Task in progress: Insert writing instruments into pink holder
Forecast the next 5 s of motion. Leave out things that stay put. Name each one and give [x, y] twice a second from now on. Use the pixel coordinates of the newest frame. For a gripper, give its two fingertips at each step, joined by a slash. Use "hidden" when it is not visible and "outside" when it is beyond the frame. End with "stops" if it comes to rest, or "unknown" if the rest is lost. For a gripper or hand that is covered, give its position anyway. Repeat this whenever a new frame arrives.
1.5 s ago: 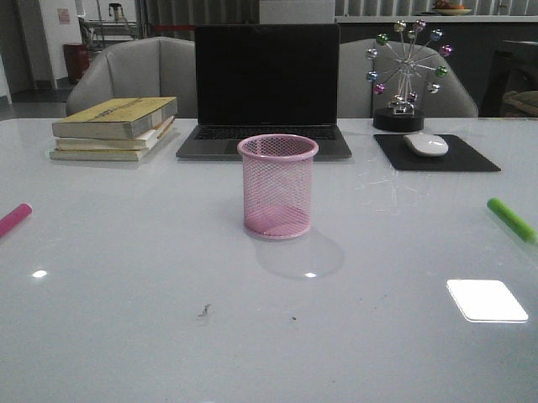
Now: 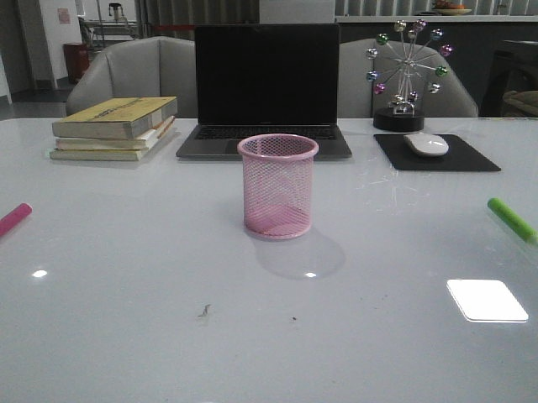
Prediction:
green marker pen: [514, 222] [514, 222] [514, 222] [514, 222] [513, 222] [512, 221] [495, 170] [475, 118] [330, 16] [272, 69] [270, 100]
robot's right gripper: outside outside [518, 180]/outside [509, 213]/outside [505, 238]/[536, 236] [504, 240]/[529, 238] [500, 235]/[524, 234] [457, 121]/[480, 118] outside [250, 65]/[270, 64] [261, 112]/[281, 110]

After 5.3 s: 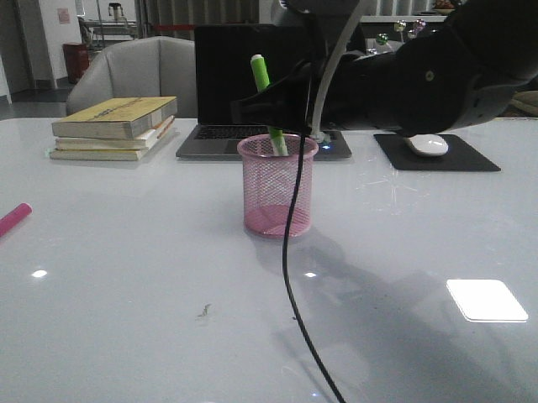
green marker pen: [271, 113] [272, 138] [273, 164] [274, 174] stops
robot's right gripper: [260, 110]/[281, 108] [258, 123]/[285, 121] [326, 32]/[343, 30] outside outside outside outside stops

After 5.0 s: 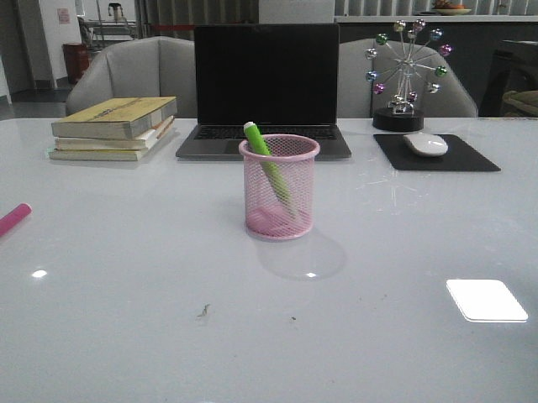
pink marker pen: [11, 221] [11, 221] [11, 221] [16, 222] [48, 189] [165, 37] [282, 23] [301, 67] [294, 88] [290, 130] [289, 175]
robot's left gripper: outside outside outside/[21, 229] outside/[9, 239] [54, 177]/[70, 178] outside outside [309, 46]/[325, 45] [292, 72]/[307, 71] [286, 92]/[314, 91] [246, 8]/[276, 5]

